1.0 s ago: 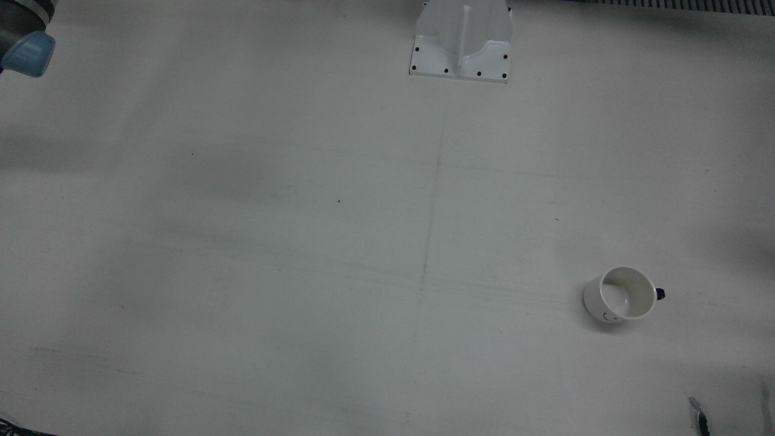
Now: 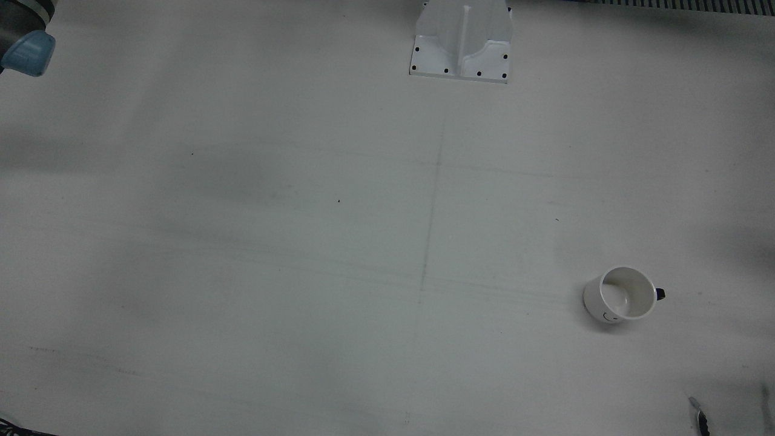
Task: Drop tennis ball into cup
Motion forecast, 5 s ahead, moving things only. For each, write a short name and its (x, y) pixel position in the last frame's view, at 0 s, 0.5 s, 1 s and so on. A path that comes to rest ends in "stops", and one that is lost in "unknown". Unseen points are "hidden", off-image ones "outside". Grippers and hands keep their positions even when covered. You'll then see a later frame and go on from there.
yellow-green tennis ball: hidden hidden hidden hidden hidden hidden hidden hidden hidden (763, 319) (706, 310)

